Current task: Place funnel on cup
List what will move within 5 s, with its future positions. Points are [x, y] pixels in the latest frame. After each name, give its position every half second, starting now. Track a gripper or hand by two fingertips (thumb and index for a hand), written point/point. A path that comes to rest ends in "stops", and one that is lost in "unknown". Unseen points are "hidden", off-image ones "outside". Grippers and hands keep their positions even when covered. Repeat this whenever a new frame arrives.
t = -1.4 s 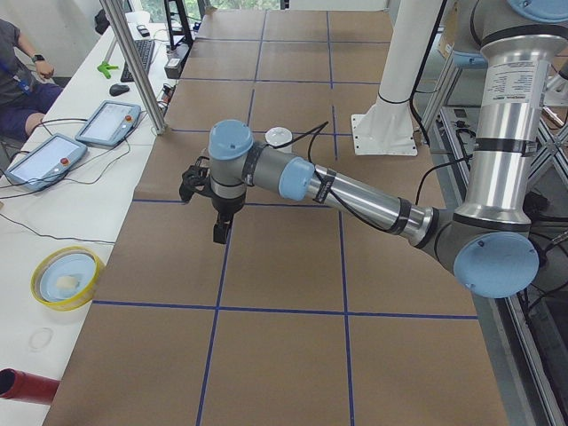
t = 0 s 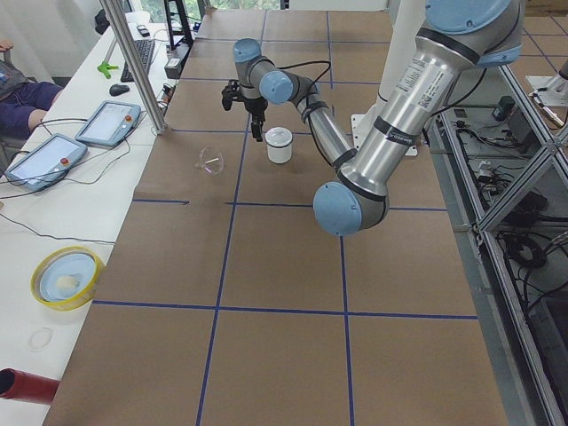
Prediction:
white round lid: [279, 136] [279, 136] [279, 136] [279, 136] [279, 136] [279, 136] [279, 136] [278, 135] [277, 133] [272, 143] [267, 154]
black robot gripper: [259, 142]/[257, 138] [274, 139]/[273, 134] [284, 137]/[283, 132] [283, 137]/[282, 133] [282, 137]/[282, 133] [280, 137]/[280, 133] [278, 137]/[278, 133] [277, 135]/[277, 131] [276, 132]/[276, 129] [271, 142]/[271, 139] [266, 153]/[266, 150]
human hand on the left: [10, 45]/[13, 46] outside outside outside [94, 67]/[99, 71] stops
human hand on the right: outside outside [55, 71]/[59, 76] [69, 68]/[74, 72] [84, 65]/[88, 68] [91, 64]/[96, 67] stops

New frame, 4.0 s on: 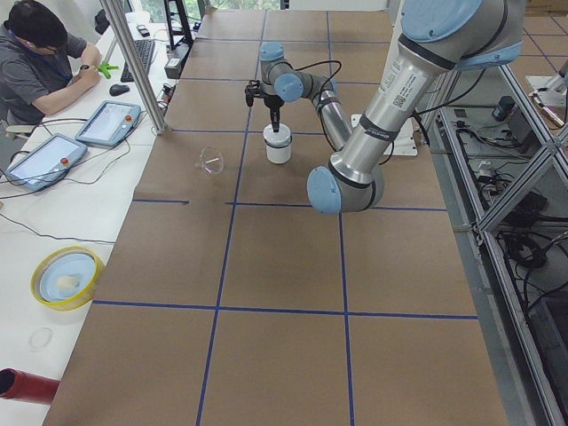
white round lid: [277, 133] [272, 144] [267, 155] [262, 165] [261, 178] [260, 184] stops
black robot gripper: [276, 132]/[276, 129] [271, 143]/[271, 139] [266, 154]/[266, 150] [261, 164]/[261, 161] [259, 177]/[259, 174] [256, 178]/[257, 174] [251, 169]/[254, 165] [244, 162]/[249, 158] [234, 158]/[239, 154] [224, 154]/[229, 151] [217, 153]/[222, 149]

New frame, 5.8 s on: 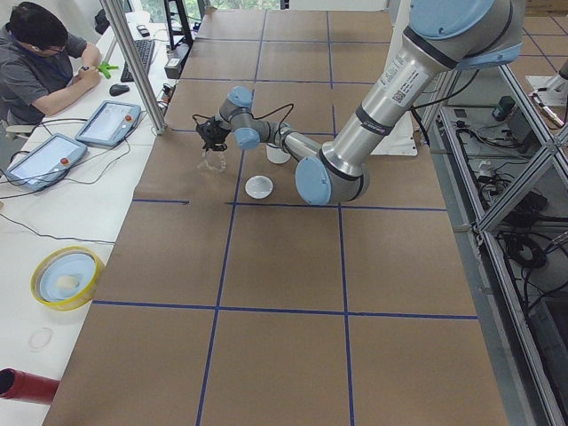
clear funnel: [213, 160] [221, 139] [239, 131] [259, 125] [276, 120] [280, 129] [280, 131] [279, 134] stops
black robot gripper: [205, 151]/[211, 148] [213, 129]/[219, 127] [234, 122]/[238, 119] [257, 117]/[259, 114] [278, 114]/[278, 110] [283, 122]/[283, 119] [280, 122]/[281, 118] [277, 122]/[278, 118] [268, 128]/[268, 123] [234, 154]/[235, 148] [212, 188]/[213, 183]

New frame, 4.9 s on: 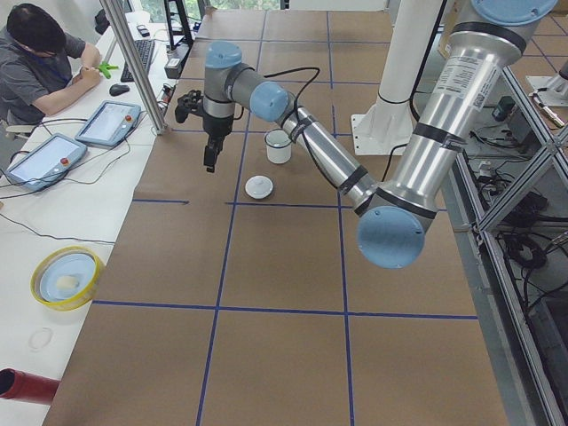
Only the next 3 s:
black robot gripper: [209, 172]/[210, 167] [218, 229]/[219, 224] [227, 286]/[228, 281] [235, 329]/[235, 323] [236, 322]/[236, 316] stops

